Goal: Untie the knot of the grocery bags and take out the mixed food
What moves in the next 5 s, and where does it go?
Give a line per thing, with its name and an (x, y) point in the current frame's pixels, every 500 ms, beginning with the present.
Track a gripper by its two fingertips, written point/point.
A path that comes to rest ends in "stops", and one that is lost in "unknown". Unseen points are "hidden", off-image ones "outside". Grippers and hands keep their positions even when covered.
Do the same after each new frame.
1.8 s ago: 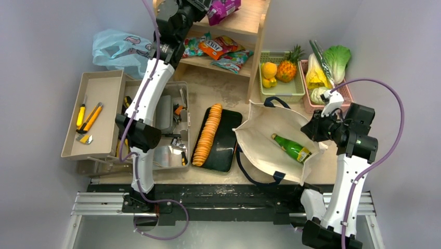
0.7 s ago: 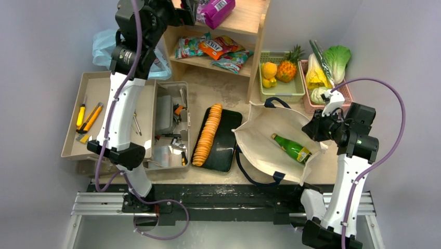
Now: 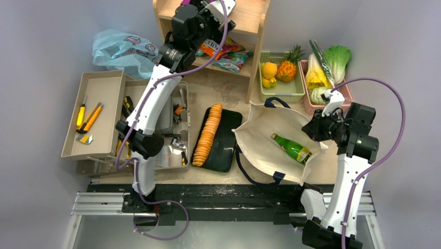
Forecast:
purple snack packet: (205, 7) (209, 8) (206, 8) (204, 7) (199, 7) (194, 6) stops
green glass bottle: (292, 149) (292, 149) (292, 149) (292, 149) (292, 149) (292, 149) (292, 149) (292, 149) (291, 149) (288, 147) (285, 142)
robot's left gripper: (203, 3)/(223, 22) outside/(183, 7) outside/(198, 8) outside/(207, 8) outside/(185, 9) (245, 106)/(243, 125) (276, 146)/(273, 151) (281, 137)/(276, 145) (279, 134)/(274, 141) (271, 140)/(269, 144) (273, 128)/(271, 131)

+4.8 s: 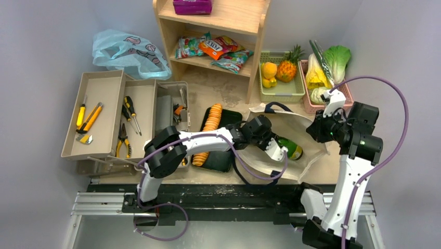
green glass bottle: (286, 146) (285, 136) (280, 128) (276, 122) (276, 123) (277, 123) (278, 123) (277, 123) (277, 123) (274, 124) (271, 116)
cream canvas tote bag: (280, 144) (287, 139) (285, 135) (284, 133) (284, 134) (284, 135) (284, 136) (284, 134) (284, 133) stops
robot's left gripper: (270, 132)/(268, 136) (275, 126)/(273, 130) (279, 116)/(277, 119) (289, 103)/(289, 103) (282, 99)/(281, 113) (282, 112)/(288, 123) (280, 104)/(290, 114) (281, 105)/(289, 113) (287, 105)/(290, 107) (282, 112)/(284, 116) (280, 98)/(283, 103)
robot's right gripper: (308, 129)/(308, 129) (304, 125)/(313, 123) (308, 120)/(308, 120) stops

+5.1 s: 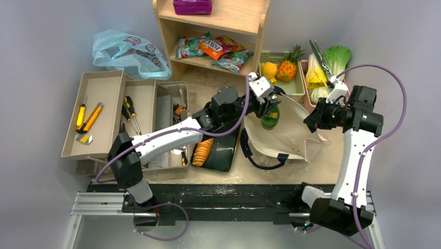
green glass bottle: (270, 114) (250, 94) (238, 78) (236, 84) (234, 89) (233, 93) stops
cream canvas tote bag: (284, 129) (287, 125) (289, 124) (291, 124) (292, 124) (294, 125) stops
robot's left gripper: (276, 93)/(279, 98) (252, 69)/(257, 73) (237, 48)/(241, 51) (237, 62)/(241, 65) (236, 73)/(240, 75) (235, 78)/(238, 80) (233, 76)/(240, 80) (223, 73)/(237, 82) (222, 91)/(228, 95) (226, 99)/(231, 102) (226, 104)/(233, 105)
robot's right gripper: (305, 121)/(305, 121) (316, 120)/(316, 120) (318, 120)/(318, 120) (318, 120)/(318, 120) (323, 119)/(323, 119) stops

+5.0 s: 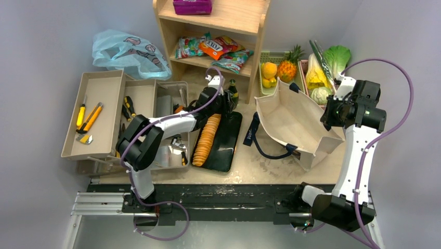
cream canvas tote bag: (297, 124) (297, 124) (297, 124) (297, 124) (297, 124) (300, 124) (319, 128) (338, 132) (354, 138) stops
robot's left gripper: (226, 104)/(233, 105) (227, 105)/(233, 104) (228, 103)/(233, 102) (229, 101)/(235, 100) (231, 97)/(237, 96) (227, 101)/(235, 100) (230, 94)/(240, 96) (228, 90)/(238, 95) (219, 89)/(235, 99) (175, 75)/(193, 81) (142, 97)/(163, 97)
robot's right gripper: (322, 119)/(323, 119) (323, 119)/(323, 119) (323, 119)/(323, 119) (324, 120)/(324, 120) (324, 119)/(325, 119) (326, 118)/(326, 118) (347, 127)/(347, 127) (375, 125)/(377, 125) (350, 102)/(379, 104) (308, 78)/(329, 75) (275, 93)/(293, 88)

